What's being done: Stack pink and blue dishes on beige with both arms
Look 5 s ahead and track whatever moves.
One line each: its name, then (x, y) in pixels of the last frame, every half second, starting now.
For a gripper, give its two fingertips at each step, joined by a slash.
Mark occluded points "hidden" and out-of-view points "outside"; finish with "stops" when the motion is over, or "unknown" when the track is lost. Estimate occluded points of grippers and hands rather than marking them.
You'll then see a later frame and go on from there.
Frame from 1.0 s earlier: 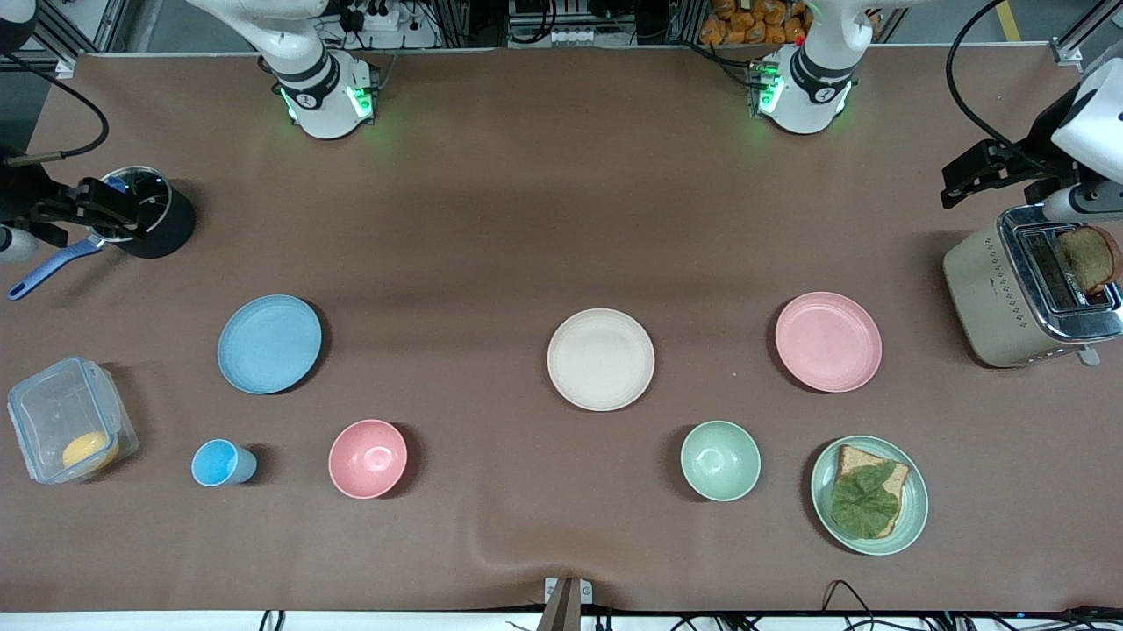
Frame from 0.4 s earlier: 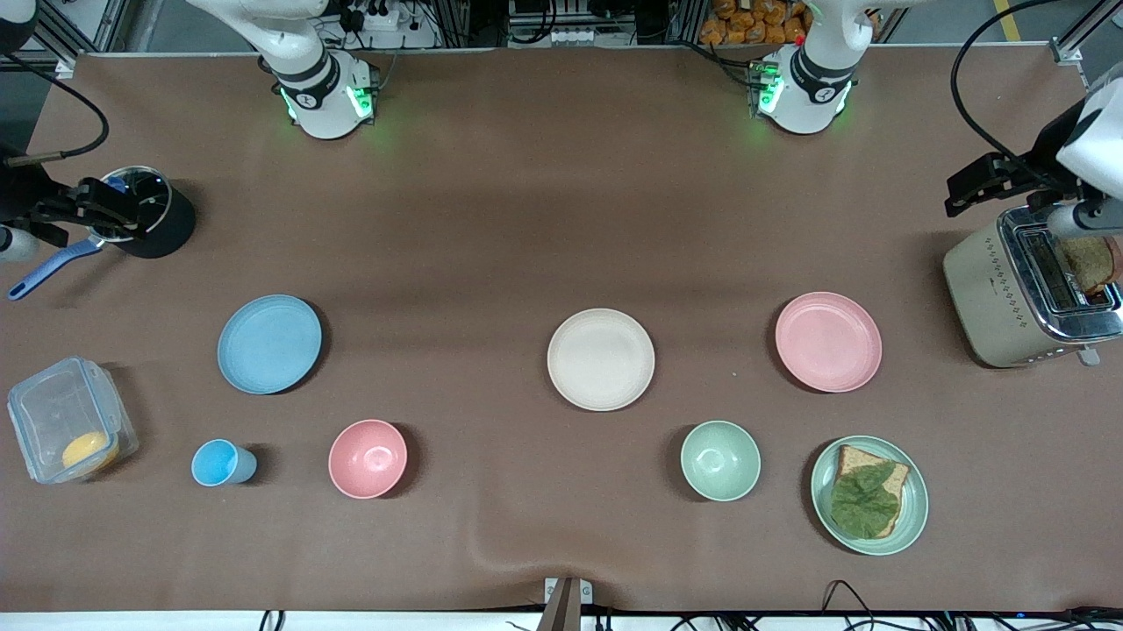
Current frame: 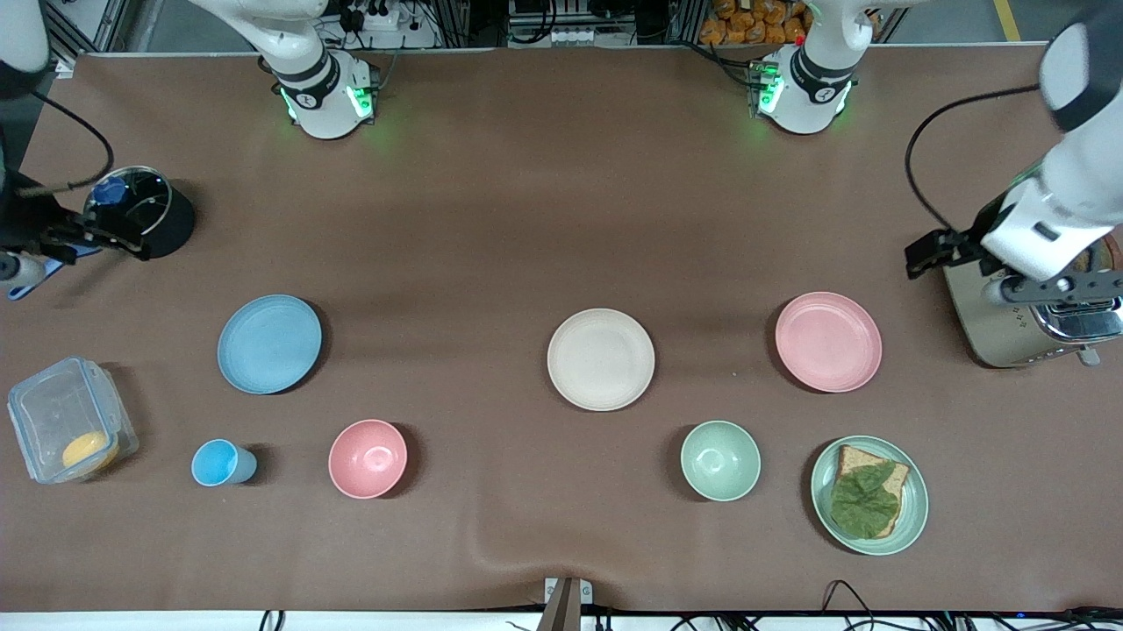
blue plate: (270, 344) (270, 344) (270, 344) (270, 344) (271, 344) (273, 347) (261, 349) (271, 343) (303, 339) (395, 353) (452, 363)
pink plate: (828, 342) (828, 342) (828, 342) (829, 341) (833, 339) (838, 338) (798, 337) (705, 330) (621, 328) (611, 344) (604, 353)
robot's left gripper: (913, 273)/(980, 269) (871, 302)/(923, 297) (886, 314)/(933, 309) (873, 324)/(916, 319) (873, 327)/(896, 324) (882, 334)/(887, 333) (865, 338)/(867, 338) (735, 311)/(738, 311) (666, 314)/(668, 314) (658, 330)/(660, 330) (652, 342)/(654, 341)
robot's right gripper: (78, 258)/(145, 254) (141, 317)/(193, 318) (181, 349)/(225, 353) (205, 349)/(246, 352) (221, 347)/(249, 349) (229, 349)/(233, 349) (209, 349)/(212, 349) (191, 335)/(194, 335) (247, 337)/(249, 337) (333, 351)/(335, 351) (417, 350)/(419, 351)

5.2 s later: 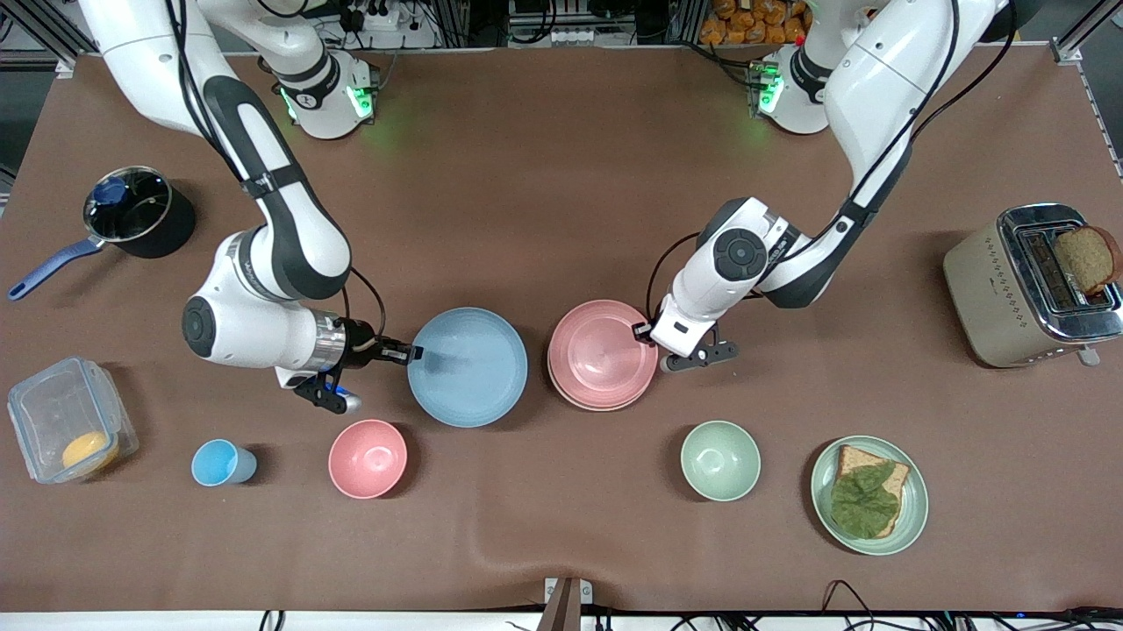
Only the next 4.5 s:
blue plate: (467, 366) (501, 366) (544, 363) (588, 357) (602, 354) stops
robot's left gripper: (650, 342)/(652, 342) (659, 366)/(684, 360) (749, 344)/(808, 329) (861, 299)/(930, 281) (941, 271)/(1016, 256) (933, 267)/(1006, 253) (931, 267)/(1002, 253) (939, 263)/(1010, 248) (934, 252)/(1006, 240) (930, 249)/(1003, 240)
robot's right gripper: (418, 351)/(420, 352) (421, 351)/(424, 352) (503, 342)/(505, 343) (540, 340)/(543, 341) (555, 335)/(558, 336) (543, 339)/(555, 343) (440, 343)/(480, 355) (292, 342)/(340, 347) (188, 298)/(243, 296) (102, 249)/(169, 242)

